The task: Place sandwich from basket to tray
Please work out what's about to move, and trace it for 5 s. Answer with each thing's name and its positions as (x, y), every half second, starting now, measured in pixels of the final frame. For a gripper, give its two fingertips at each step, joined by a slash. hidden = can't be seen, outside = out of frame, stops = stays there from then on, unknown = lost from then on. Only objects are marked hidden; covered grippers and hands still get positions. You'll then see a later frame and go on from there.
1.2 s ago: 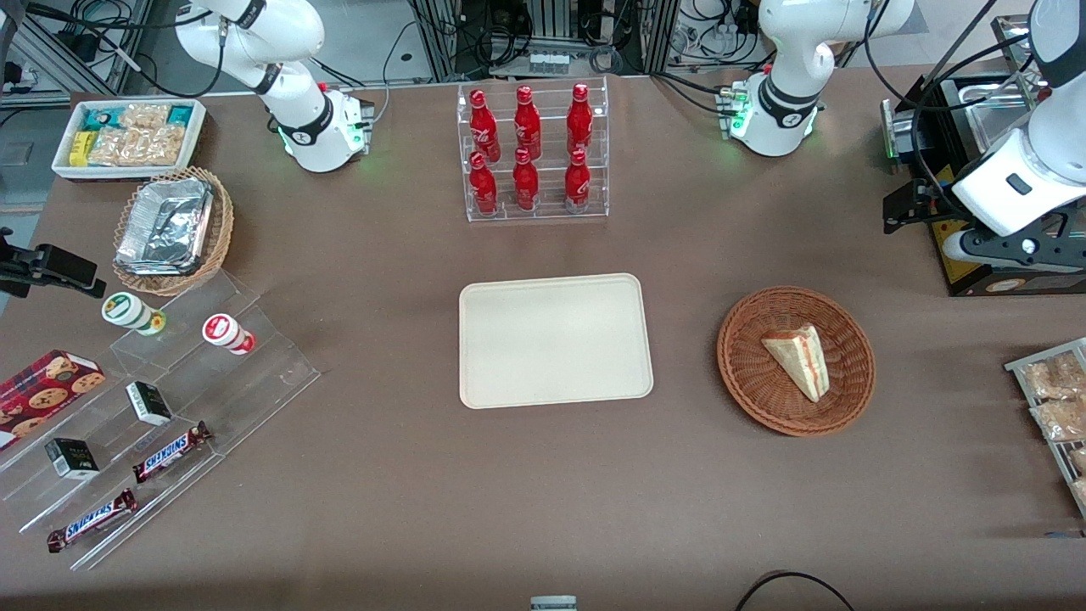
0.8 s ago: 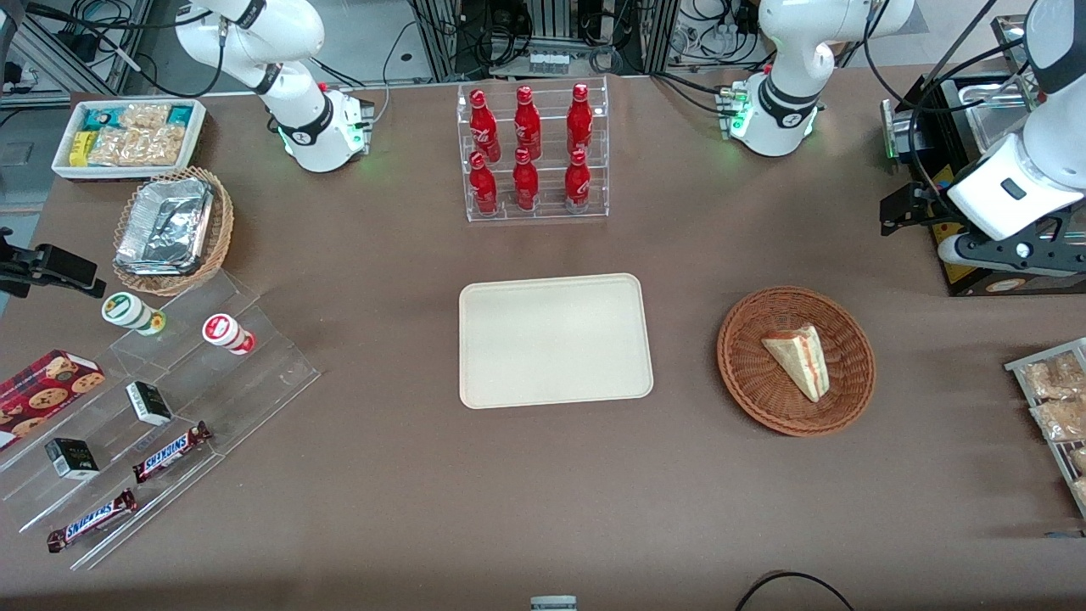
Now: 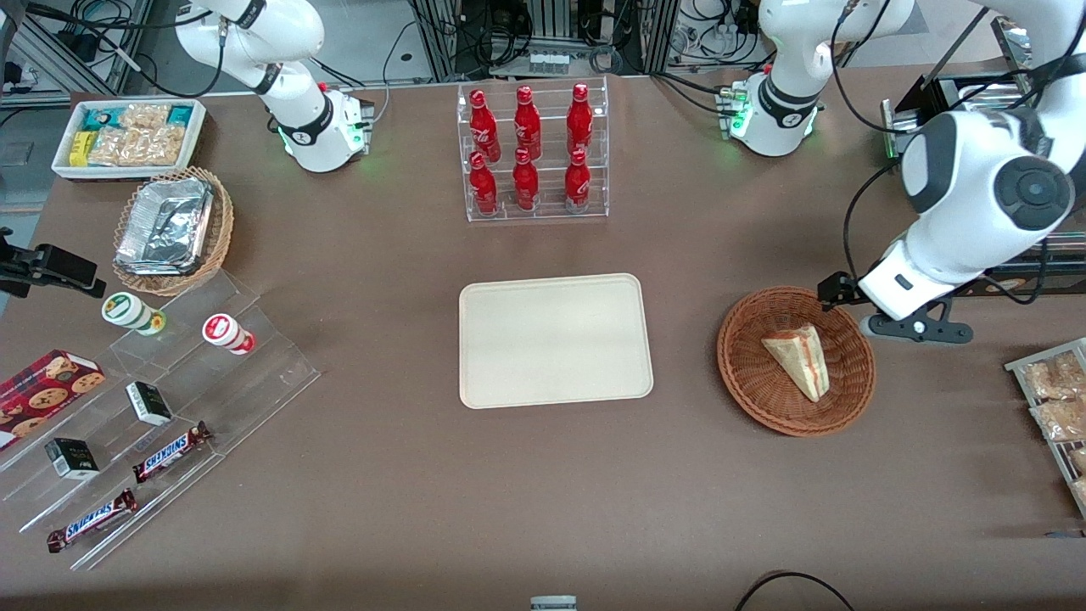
triangular sandwich: (799, 360) (799, 360) (799, 360) (799, 360) (799, 360) (799, 360) (789, 348) (728, 343) (644, 344) (584, 343) (564, 341)
gripper: (827, 307)/(884, 313) (806, 317)/(857, 311) (800, 333)/(842, 310) (795, 349)/(832, 323) (786, 357)/(820, 331) (789, 353)/(806, 339) (791, 337)/(800, 332) (731, 316)/(739, 314) (636, 308)/(644, 306) (573, 311)/(580, 309) (555, 312)/(562, 310)

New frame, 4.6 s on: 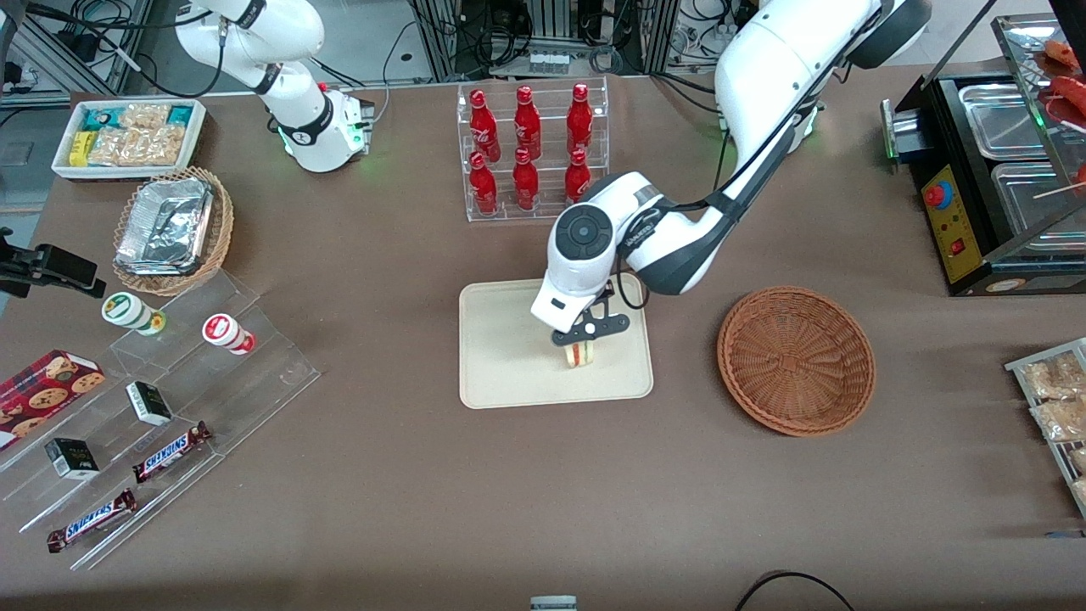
triangular sandwich: (579, 343) (562, 341) stops
gripper: (570, 311)/(578, 309) (554, 312)/(561, 310) (548, 314)/(555, 312) (548, 320)/(563, 316) (534, 331)/(578, 319) (541, 322)/(591, 306) (595, 331)/(648, 315) (698, 323)/(756, 315) (777, 272)/(838, 275) (865, 225)/(929, 237) (938, 197)/(1007, 207)

